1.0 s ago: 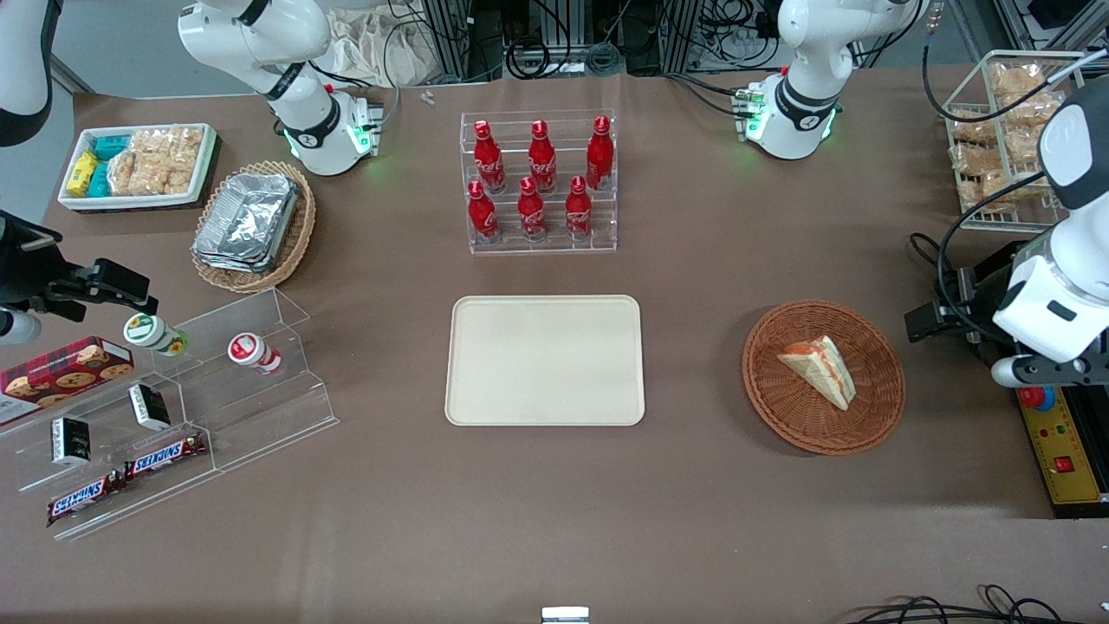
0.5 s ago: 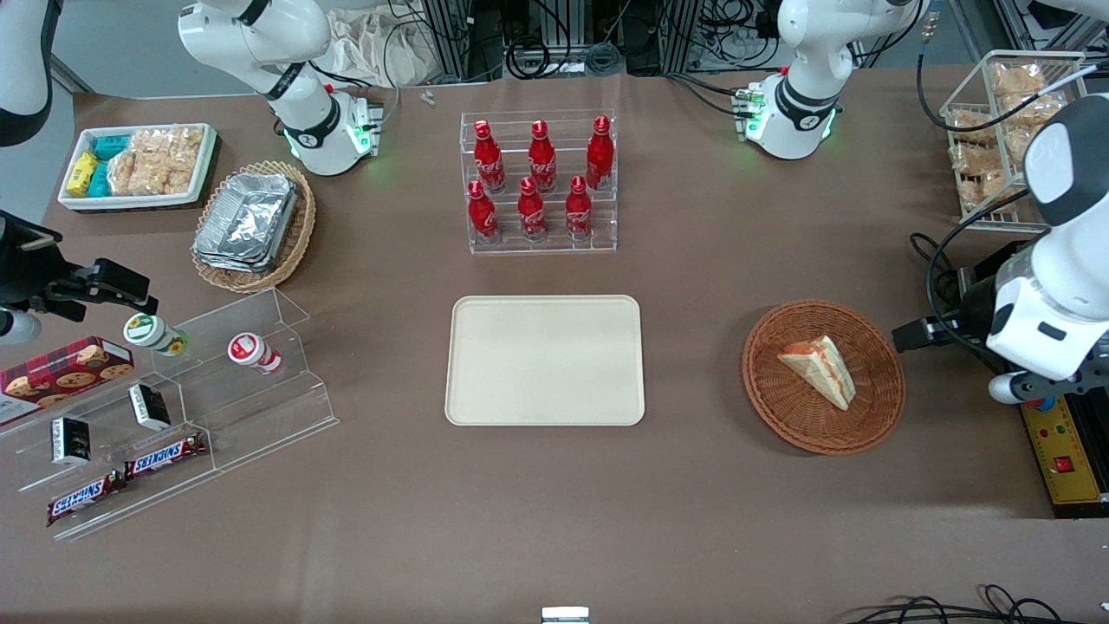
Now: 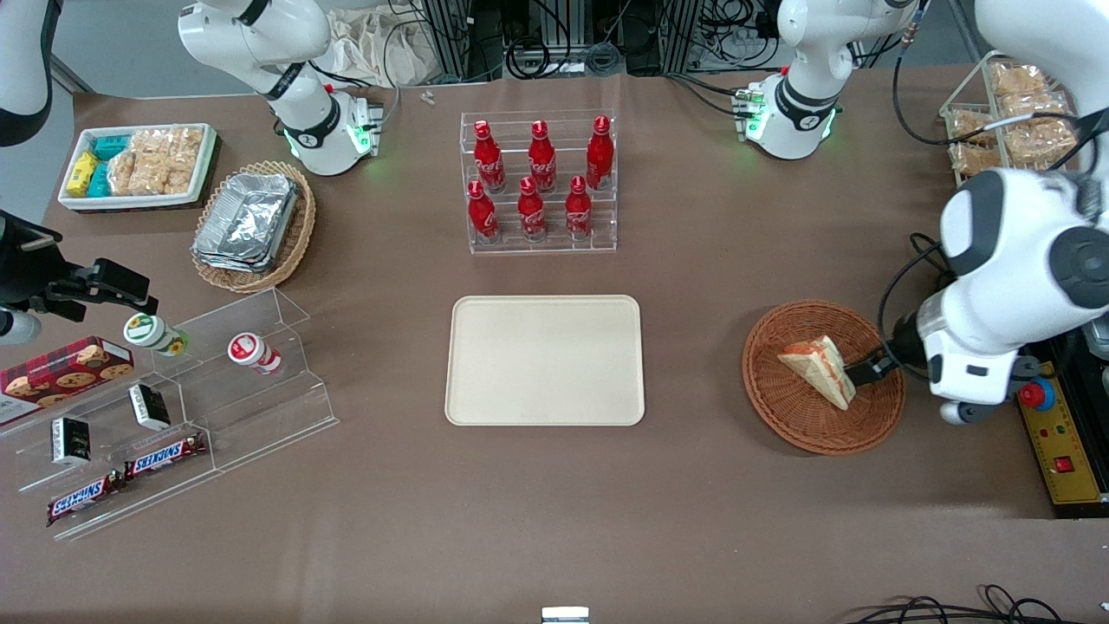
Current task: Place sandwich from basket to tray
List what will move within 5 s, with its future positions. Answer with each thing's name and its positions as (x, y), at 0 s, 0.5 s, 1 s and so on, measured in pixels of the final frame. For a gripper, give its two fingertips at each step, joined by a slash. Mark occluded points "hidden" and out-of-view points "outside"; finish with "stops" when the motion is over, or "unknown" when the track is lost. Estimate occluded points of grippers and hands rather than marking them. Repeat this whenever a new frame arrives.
triangular wrapped sandwich: (821, 369) (821, 369) (821, 369) (821, 369) (821, 369) (829, 374) (859, 376) (843, 369) (730, 365) (617, 361) (611, 359)
gripper: (858, 382)/(902, 350) (827, 381)/(863, 347) (815, 381)/(849, 349) (807, 376)/(841, 346) (805, 379)/(833, 353) (814, 380)/(825, 368) (870, 378)/(877, 370) (820, 361)/(832, 356) (661, 363)/(673, 362) (614, 353)/(624, 354) (602, 348)/(619, 350)

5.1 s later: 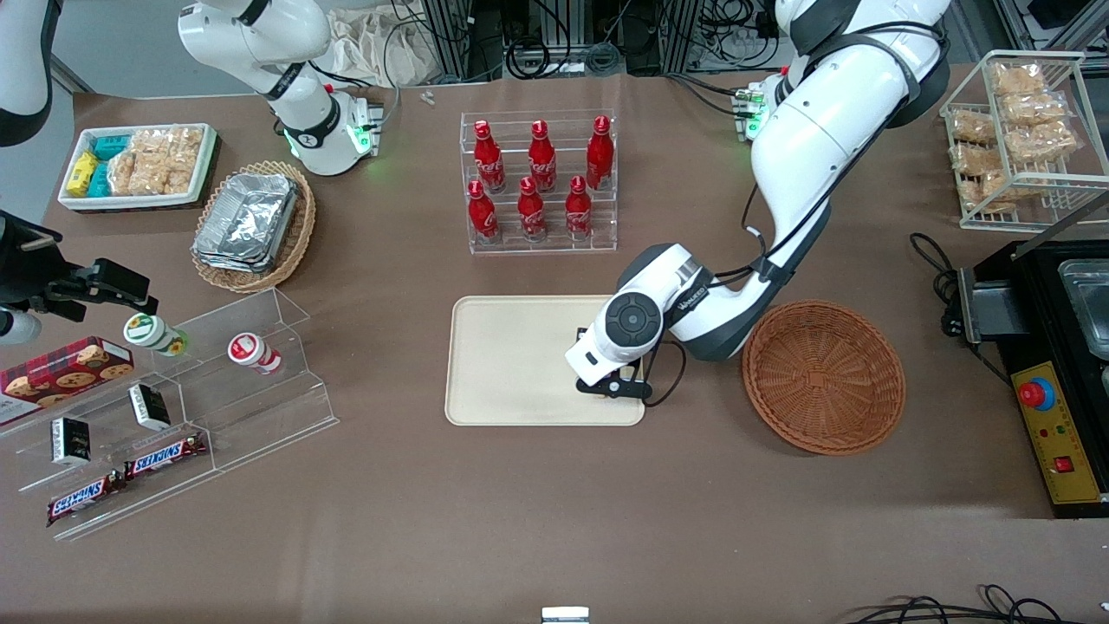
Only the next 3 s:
gripper: (599, 348)/(622, 350) (596, 370)/(646, 370) (676, 377)/(734, 369) (774, 381)/(833, 367) (886, 347)/(951, 341) (907, 350)/(972, 341) (917, 349)/(983, 340)

